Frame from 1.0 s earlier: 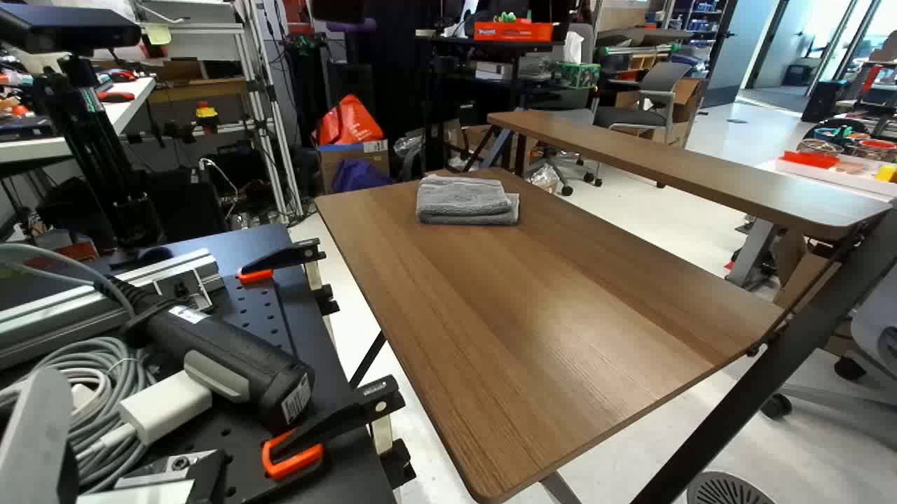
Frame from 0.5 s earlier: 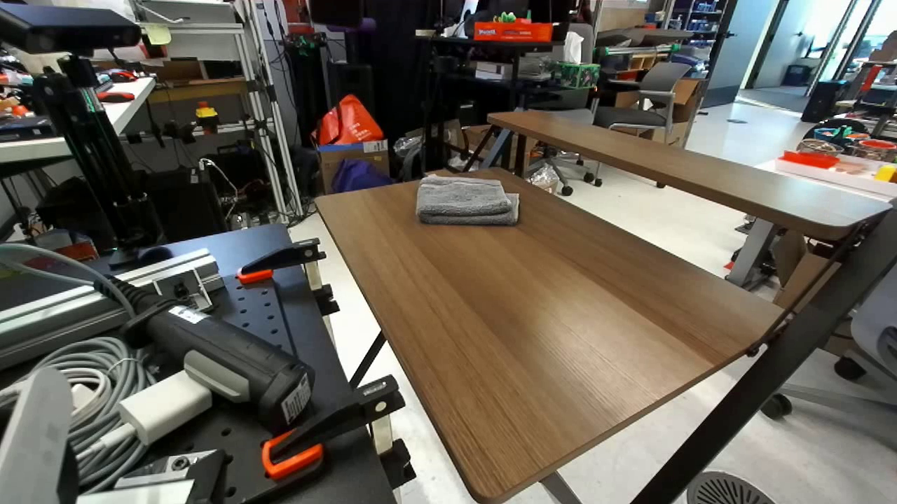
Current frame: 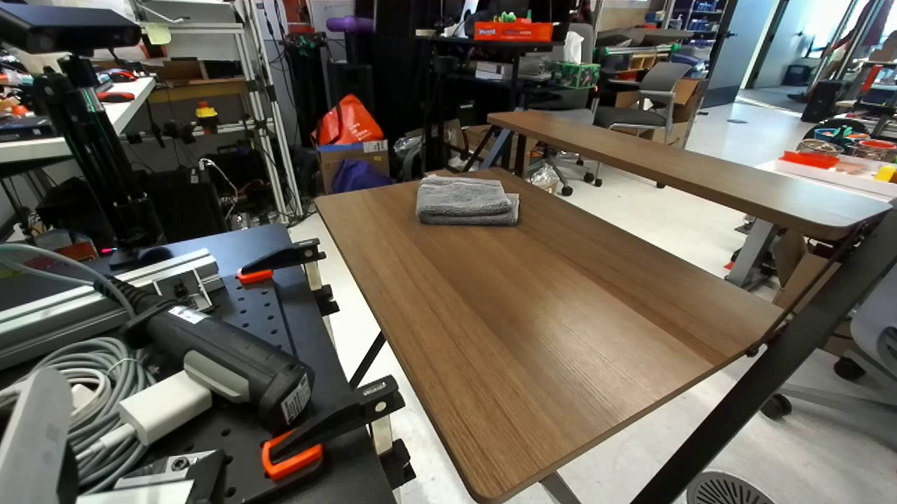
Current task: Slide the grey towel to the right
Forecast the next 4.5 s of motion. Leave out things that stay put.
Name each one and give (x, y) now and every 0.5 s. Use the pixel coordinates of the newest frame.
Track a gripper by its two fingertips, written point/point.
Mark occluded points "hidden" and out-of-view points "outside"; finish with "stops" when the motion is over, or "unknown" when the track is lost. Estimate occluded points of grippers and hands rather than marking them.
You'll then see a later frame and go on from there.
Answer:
grey folded towel: (467, 202) (467, 202) (467, 202) (467, 202) (467, 202) (468, 202) (480, 212) (492, 221) (503, 241) (504, 274)
gripper: (394, 37)/(370, 20) (442, 78)/(408, 65) (462, 147)/(430, 133) (472, 176)/(443, 161) (477, 186)/(448, 171) (476, 202)/(448, 187) (483, 210)/(454, 194) (501, 224)/(477, 204) (507, 251)/(497, 221) (502, 289)/(512, 249)

